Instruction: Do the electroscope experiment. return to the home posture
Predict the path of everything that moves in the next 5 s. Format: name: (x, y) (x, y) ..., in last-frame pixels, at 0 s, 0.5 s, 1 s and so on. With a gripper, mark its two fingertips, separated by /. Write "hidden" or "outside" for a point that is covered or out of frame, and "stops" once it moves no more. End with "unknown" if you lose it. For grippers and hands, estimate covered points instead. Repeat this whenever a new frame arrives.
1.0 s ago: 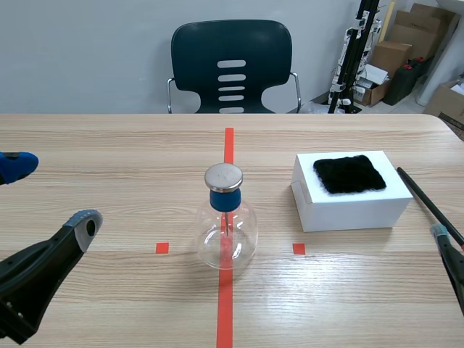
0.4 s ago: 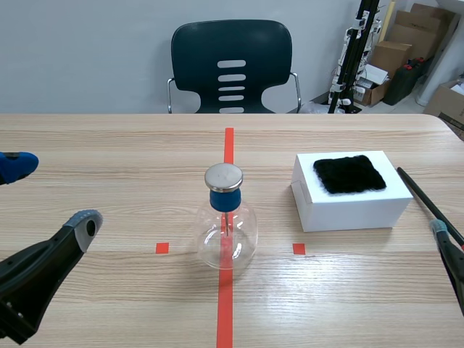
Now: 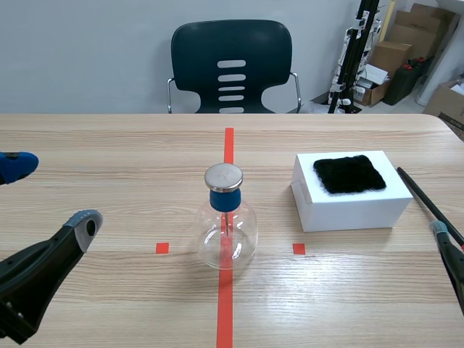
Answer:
robot's left gripper: (37, 167)/(93, 212) (37, 167)/(93, 212) (11, 171)/(67, 210) (27, 173)/(77, 207) (55, 189)/(100, 220) (57, 197)/(103, 222) (59, 198)/(104, 222) (25, 201)/(75, 241) (6, 168)/(65, 217) outside/(26, 216) outside
robot's right gripper: (442, 234)/outside (430, 213)/outside (440, 190)/outside (421, 212)/outside (391, 277)/outside (369, 299)/(456, 231) stops

